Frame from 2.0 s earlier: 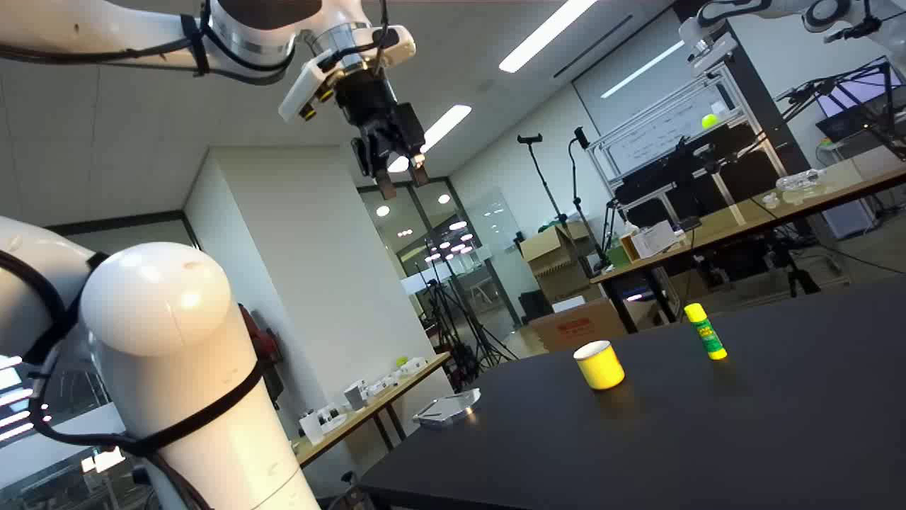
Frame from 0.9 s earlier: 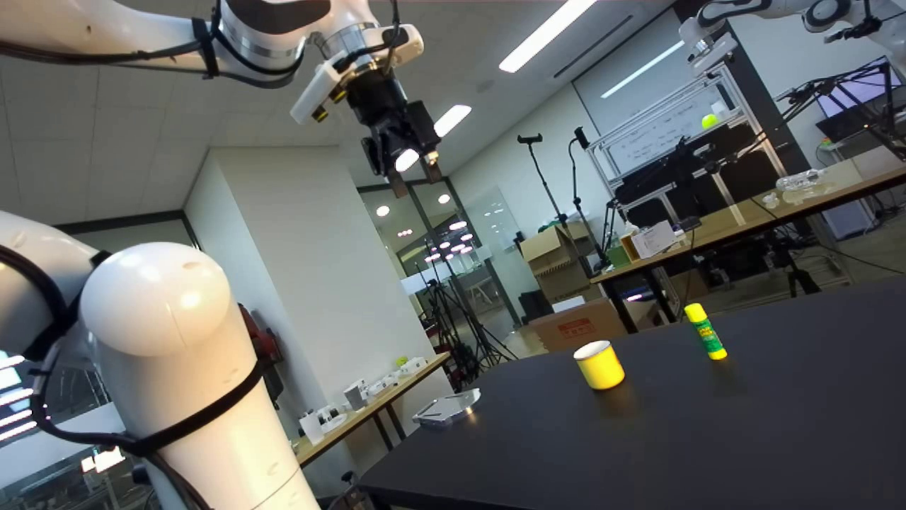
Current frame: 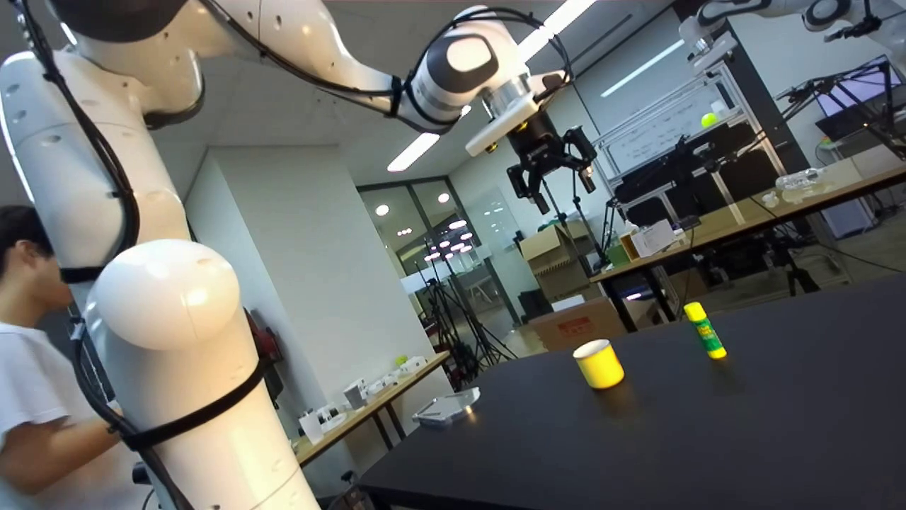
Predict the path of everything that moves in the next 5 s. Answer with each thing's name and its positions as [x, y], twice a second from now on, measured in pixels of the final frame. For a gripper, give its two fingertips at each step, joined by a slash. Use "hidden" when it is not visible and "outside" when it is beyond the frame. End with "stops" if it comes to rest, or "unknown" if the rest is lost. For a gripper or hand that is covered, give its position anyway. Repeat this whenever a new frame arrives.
gripper: [592, 191]/[550, 212] [615, 191]/[572, 212] [621, 189]/[578, 211] [668, 173]/[624, 201] [663, 187]/[622, 211] [686, 219]/[644, 240] [705, 253]/[662, 271] [706, 274]/[663, 290] [706, 274]/[662, 289] [704, 288]/[661, 303] [714, 304]/[671, 318]

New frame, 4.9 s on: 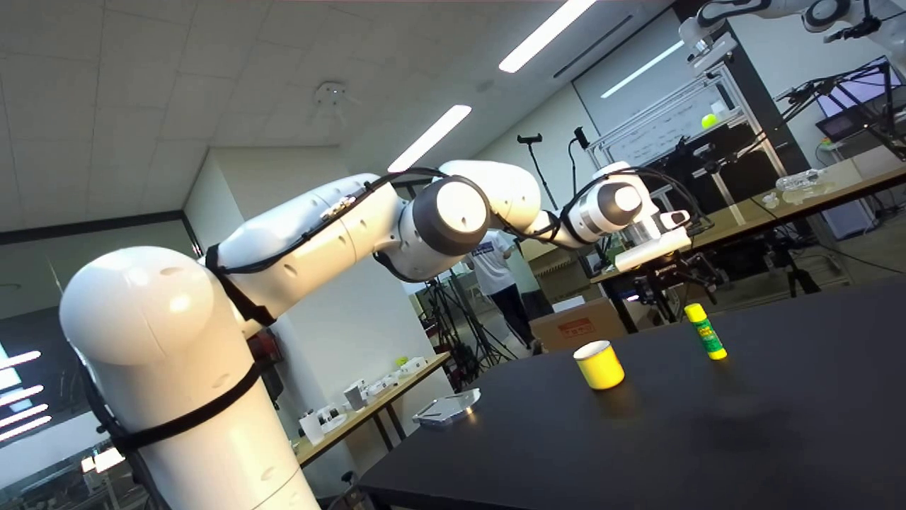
green and yellow glue stick: [705, 331] [704, 330] [692, 315] [655, 282] [624, 289] [592, 297] [574, 309] [568, 324] [561, 339] stops
gripper: [713, 302]/[669, 316] [711, 318]/[686, 326] [700, 306]/[684, 311] [658, 271]/[645, 277] [614, 265]/[602, 271] [589, 279]/[576, 284] [575, 306]/[562, 311] [571, 337]/[559, 342] [565, 334]/[552, 340] stops

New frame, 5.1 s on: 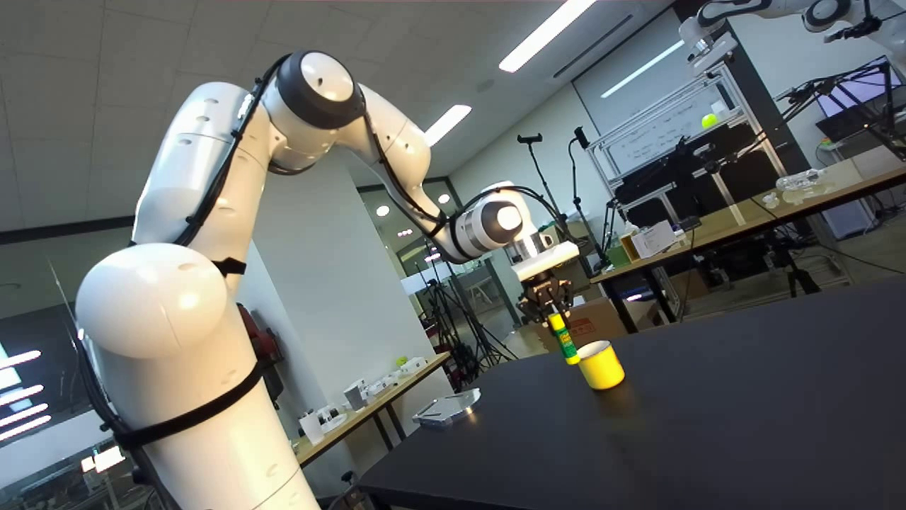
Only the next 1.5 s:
green and yellow glue stick: [563, 339] [576, 345] [589, 351] [600, 357]
gripper: [567, 327]/[555, 334] [577, 320]/[565, 326] [595, 330]/[583, 336] [602, 344]/[590, 351]

